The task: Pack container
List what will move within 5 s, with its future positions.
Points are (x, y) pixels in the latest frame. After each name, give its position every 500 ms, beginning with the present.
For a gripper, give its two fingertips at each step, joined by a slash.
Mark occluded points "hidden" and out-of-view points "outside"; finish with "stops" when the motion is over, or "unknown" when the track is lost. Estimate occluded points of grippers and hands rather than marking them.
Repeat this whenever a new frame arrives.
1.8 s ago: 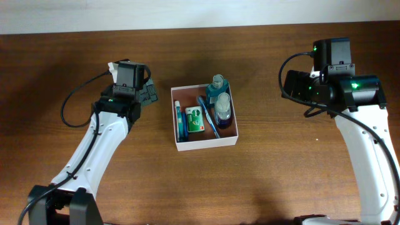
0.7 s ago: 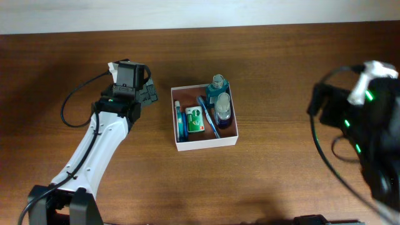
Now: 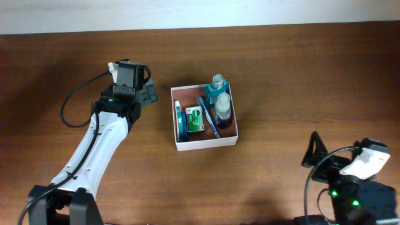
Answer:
robot's left gripper: (116, 96)/(146, 87) (116, 96)/(146, 87) (116, 96)/(146, 87) (116, 96)/(146, 87) (116, 96)/(146, 87) (116, 96)/(146, 87) (116, 96)/(146, 87) (116, 96)/(146, 87) (116, 96)/(146, 87) (116, 96)/(146, 87) (116, 131)/(146, 123)
robot's right gripper: (313, 133)/(350, 142) (302, 134)/(335, 139) (307, 126)/(340, 127) (308, 126)/(342, 127) (299, 126)/(330, 128) (289, 132)/(318, 136) stops

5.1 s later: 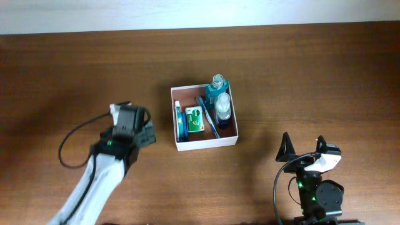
robot's left gripper: (114, 136)/(144, 129) (111, 149)/(140, 139) (101, 144)/(131, 133) (99, 148)/(129, 138) (92, 148)/(124, 140) (98, 144)/(132, 142) (99, 143)/(134, 143) (95, 146)/(129, 141) stops

